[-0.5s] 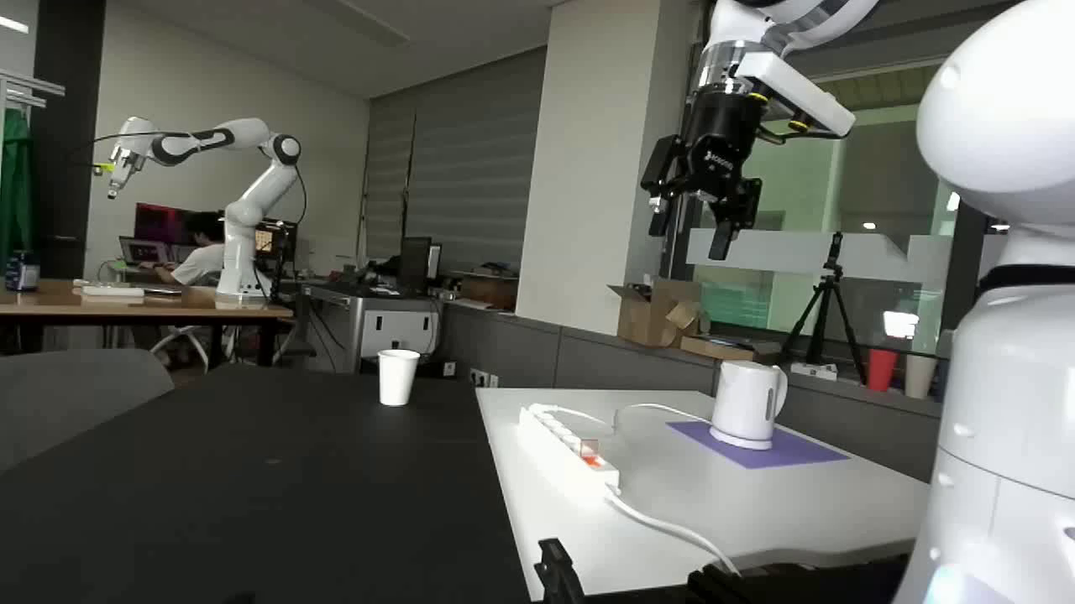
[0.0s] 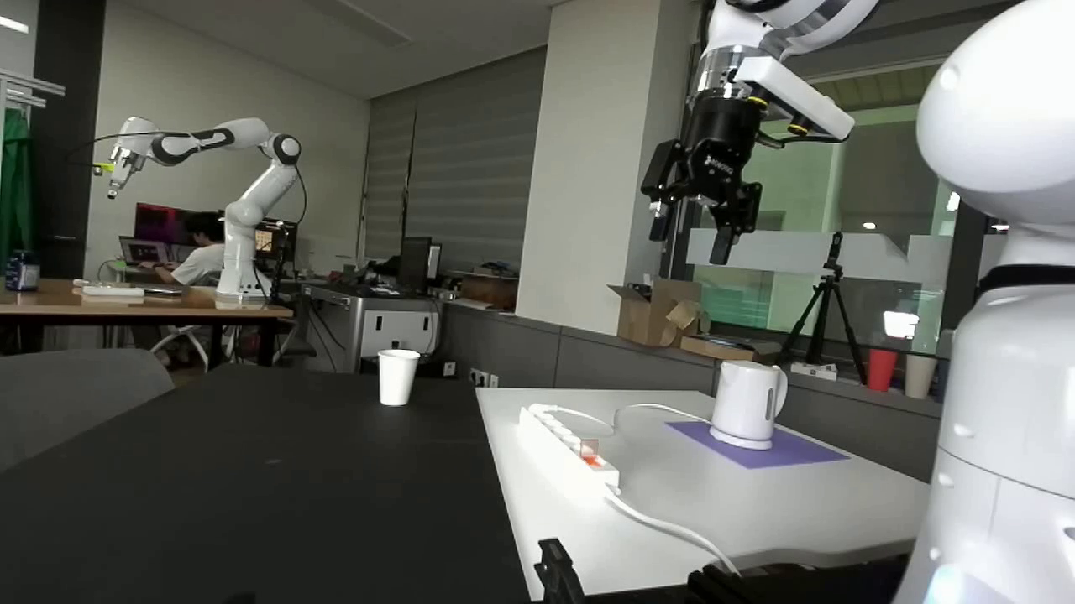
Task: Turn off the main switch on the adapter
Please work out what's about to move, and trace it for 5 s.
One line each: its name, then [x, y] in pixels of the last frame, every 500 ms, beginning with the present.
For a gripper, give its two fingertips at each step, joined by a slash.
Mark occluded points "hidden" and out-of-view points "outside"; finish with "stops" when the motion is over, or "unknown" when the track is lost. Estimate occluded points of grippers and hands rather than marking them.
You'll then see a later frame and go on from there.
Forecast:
gripper: [713, 261]/[659, 240] [709, 258]/[655, 238] [677, 288]/[641, 280] [639, 354]/[627, 352] [625, 366]/[625, 366] [625, 365]/[625, 365] [607, 392]/[606, 392] [600, 428]/[599, 428] [598, 439]/[598, 439] stops

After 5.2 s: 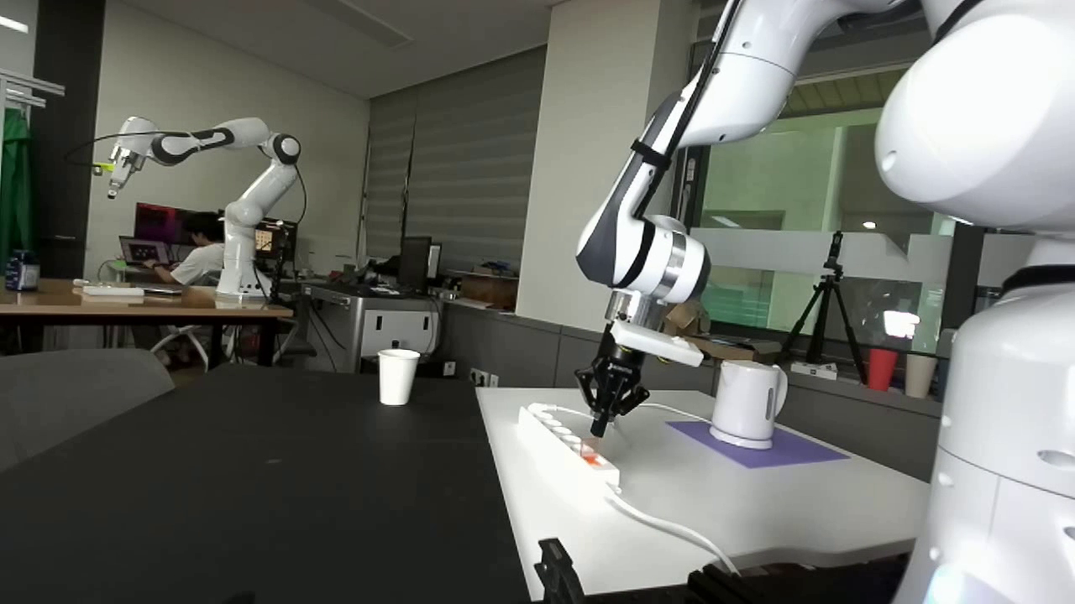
gripper: [597, 434]/[596, 434] [606, 435]/[606, 435] [610, 443]/[609, 443] [601, 451]/[600, 450] [596, 455]/[595, 455] [594, 460]/[594, 460] [593, 460]/[593, 460] [589, 458]/[588, 458] [586, 458]/[585, 458] [572, 444]/[572, 444] [576, 406]/[576, 406]

